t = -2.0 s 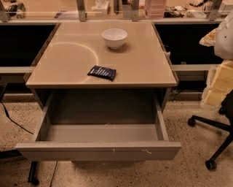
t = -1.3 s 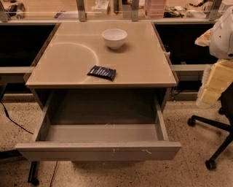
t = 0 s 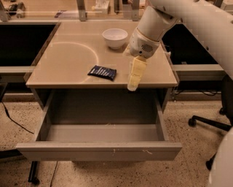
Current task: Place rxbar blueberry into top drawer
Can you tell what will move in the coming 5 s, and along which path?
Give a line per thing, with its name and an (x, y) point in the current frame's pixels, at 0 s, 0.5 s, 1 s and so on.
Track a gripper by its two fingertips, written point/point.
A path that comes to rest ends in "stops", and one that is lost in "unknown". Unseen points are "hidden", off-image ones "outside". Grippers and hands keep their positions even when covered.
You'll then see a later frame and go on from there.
dark blue rxbar blueberry: (102, 73) (102, 73) (102, 73) (101, 74) (98, 77) stops
robot gripper with yellow fingers: (131, 89)/(124, 54) (121, 92)/(115, 60) (114, 94)/(111, 62) (111, 90)/(109, 68) (109, 84)/(107, 77) (110, 83)/(108, 78) (110, 83)/(108, 78) (110, 82)/(109, 77) (111, 80)/(109, 75) (110, 84)/(108, 68) (110, 88)/(106, 62)

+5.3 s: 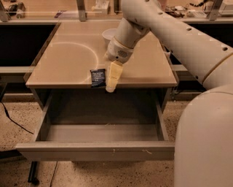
dark blue rxbar blueberry: (99, 78) (99, 78) (99, 78) (99, 78) (99, 78) (99, 78) (99, 78) (98, 78) (97, 80) (96, 82) (97, 80)
robot gripper with yellow fingers: (110, 91)/(105, 58) (97, 95)/(91, 60) (94, 96)/(87, 61) (96, 95)/(89, 60) (99, 93)/(92, 59) (102, 94)/(95, 59) (104, 99)/(98, 62) (105, 101)/(99, 66) (103, 95)/(98, 70) (100, 92)/(97, 73) (102, 90)/(97, 72)

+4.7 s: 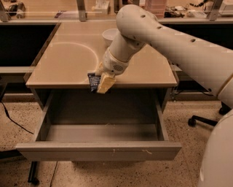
dark blue rxbar blueberry: (96, 82) (97, 79) (107, 71) (120, 61) (134, 51) (127, 66) (116, 95) (114, 112) (113, 123) (111, 122) (110, 123)
robot gripper with yellow fingers: (100, 92)/(96, 74) (102, 88)/(98, 71) (111, 81)/(107, 64) (124, 70)/(121, 56) (137, 60)/(134, 48) (130, 76)/(128, 62) (119, 104)/(117, 91) (116, 122)/(116, 108) (115, 134)/(116, 120) (112, 134)/(115, 120) (111, 134)/(114, 121)

